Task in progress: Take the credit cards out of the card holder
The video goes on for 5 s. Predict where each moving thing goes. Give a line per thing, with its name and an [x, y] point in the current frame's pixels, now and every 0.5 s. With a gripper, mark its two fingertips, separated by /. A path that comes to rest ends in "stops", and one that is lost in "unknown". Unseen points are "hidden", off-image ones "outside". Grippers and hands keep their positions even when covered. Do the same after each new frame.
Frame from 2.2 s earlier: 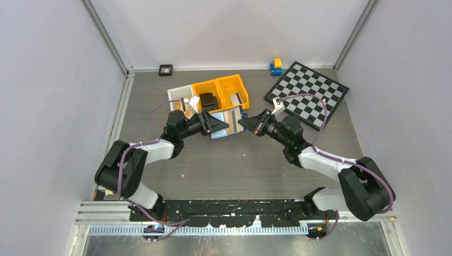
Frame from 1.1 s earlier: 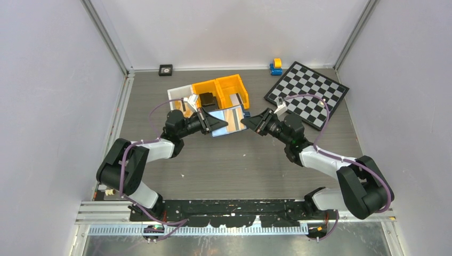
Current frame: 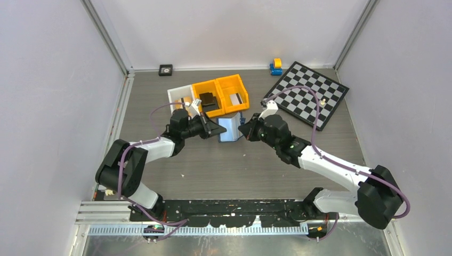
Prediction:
robot's left gripper: [226, 130]/[226, 129] [229, 134]/[229, 134] [226, 129]/[228, 127] [219, 126]/[223, 121] [217, 124]/[220, 119] [218, 121]/[218, 121] stops
robot's right gripper: [240, 128]/[240, 128] [235, 134]/[235, 134] [243, 126]/[243, 126] [242, 125]/[242, 125] [243, 124]/[243, 124] [244, 123]/[244, 123] [239, 124]/[248, 127] [237, 124]/[238, 125] [242, 123]/[249, 126] [248, 117]/[255, 119] [238, 121]/[244, 122]

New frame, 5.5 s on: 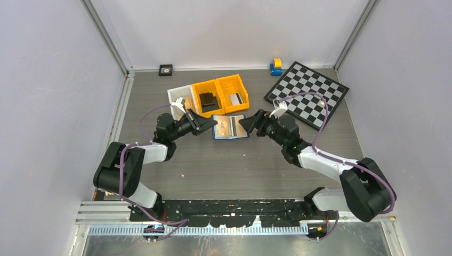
blue card holder: [230, 127] [225, 127] [220, 127] [220, 128] [220, 128] [224, 129] [225, 129] [225, 133] [226, 133] [228, 130] [230, 127]
robot's right gripper: [240, 121]/[251, 122] [218, 146]/[230, 138] [213, 141]/[227, 132] [214, 142]/[228, 132] [214, 142]/[227, 132] [221, 142]/[235, 133] [232, 131]/[247, 126] [238, 119]/[252, 119] [231, 124]/[240, 125] [226, 126]/[228, 126] [226, 124]/[226, 124]

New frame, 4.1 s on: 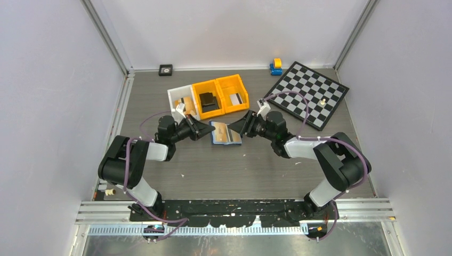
blue card holder: [226, 133] [228, 129] [230, 128] [231, 128] [231, 127] [229, 128] [228, 128] [225, 128] [221, 127] [207, 126] [193, 124]
tan credit card: [220, 132] [222, 129] [223, 127] [225, 125] [227, 124] [225, 125] [222, 126] [225, 125] [227, 123] [224, 112] [212, 106]
robot's left gripper: [214, 128]/[214, 127] [216, 123]/[216, 123] [217, 122]/[217, 122] [215, 124]/[215, 123] [215, 126]/[216, 125] [215, 126]/[216, 125] [215, 126]/[215, 126] [212, 125]/[212, 125] [210, 126]/[210, 126] [203, 127]/[203, 127] [185, 123]/[185, 123]
robot's right gripper: [229, 126]/[235, 127] [225, 126]/[227, 126] [227, 124]/[227, 124] [230, 122]/[230, 122] [232, 121]/[232, 121] [227, 123]/[227, 123] [225, 123]/[226, 124] [226, 121]/[226, 121] [233, 120]/[233, 120] [239, 116]/[239, 116] [217, 104]/[217, 104]

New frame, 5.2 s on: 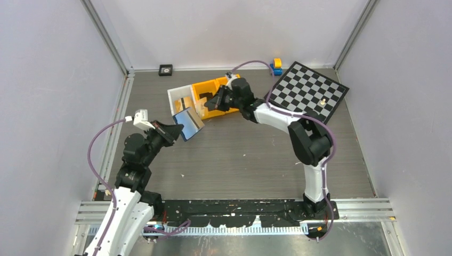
blue card holder: [189, 124] [179, 123] [180, 124] [194, 123] [208, 122] [215, 118] [217, 117] [218, 119] [219, 121] [218, 126] [218, 126]
tan credit card: [201, 107] [189, 105] stops
robot's left gripper: [181, 124]/[182, 124] [172, 126]/[172, 126] [173, 126]/[174, 126] [183, 126]/[184, 126] [199, 123]/[199, 123] [203, 119]/[203, 119] [204, 119]/[204, 119] [204, 121]/[204, 121] [195, 126]/[200, 123] [213, 127]/[214, 128] [217, 130]/[219, 130]
robot's right gripper: [206, 105]/[206, 105] [190, 102]/[190, 102] [186, 99]/[190, 100] [205, 110]/[221, 109] [228, 128]/[241, 129] [226, 116]/[232, 120] [230, 113]/[231, 115] [231, 117]/[231, 117] [233, 118]/[233, 118] [231, 122]/[231, 122] [228, 122]/[228, 122]

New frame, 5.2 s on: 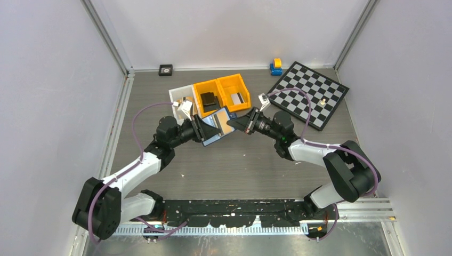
robot's left gripper: [217, 129]/[219, 129] [214, 125]/[215, 125] [210, 126]/[210, 126] [211, 125]/[214, 124] [213, 126]/[215, 125] [212, 126]/[213, 126] [210, 128]/[211, 128] [212, 126]/[215, 125] [211, 129]/[215, 128] stops

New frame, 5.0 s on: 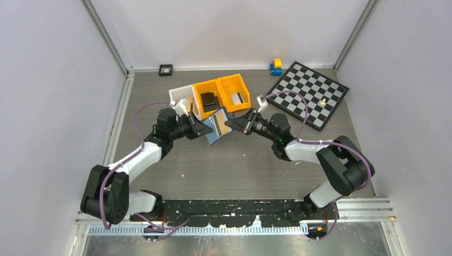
blue card holder: [218, 126] [220, 123] [222, 115] [216, 122] [214, 123] [213, 125] [214, 125] [214, 122] [218, 123] stops
robot's right gripper: [225, 123]/[225, 123] [233, 119]/[233, 120] [237, 113]/[237, 113] [229, 119]/[229, 119] [226, 120]/[226, 120] [225, 121]/[226, 121] [226, 122]/[227, 122] [231, 117]/[231, 117] [236, 118]/[236, 118] [231, 122]/[231, 122] [230, 123]/[230, 123]

